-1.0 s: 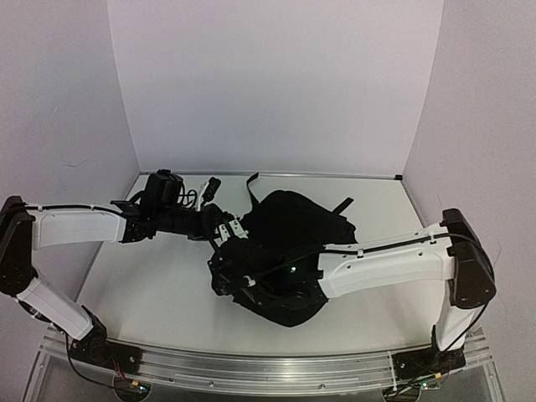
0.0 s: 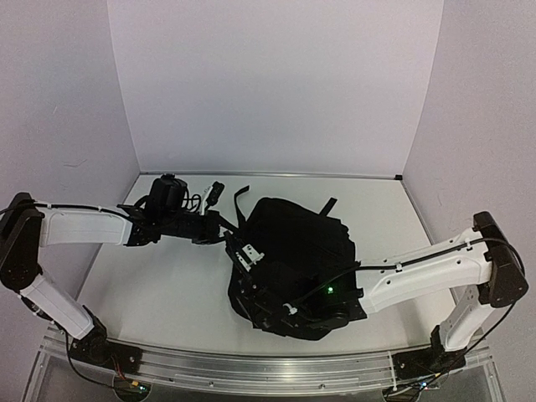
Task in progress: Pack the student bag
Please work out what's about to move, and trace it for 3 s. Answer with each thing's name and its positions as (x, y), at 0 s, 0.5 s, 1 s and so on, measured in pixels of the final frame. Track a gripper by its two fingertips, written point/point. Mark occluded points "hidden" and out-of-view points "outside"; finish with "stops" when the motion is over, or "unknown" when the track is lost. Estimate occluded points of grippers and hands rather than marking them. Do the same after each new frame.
left gripper: (239, 233)/(239, 231) (242, 235)/(242, 233) (235, 221)/(234, 219) (206, 209)/(203, 207) (158, 201)/(151, 197) (111, 193)/(99, 187) (120, 214)/(110, 209)
right gripper: (241, 305)/(243, 302) (247, 306)/(249, 303) (228, 275)/(233, 272) (257, 243)/(263, 240) (331, 209)/(335, 206) (404, 176)/(407, 172) (406, 199)/(410, 195)

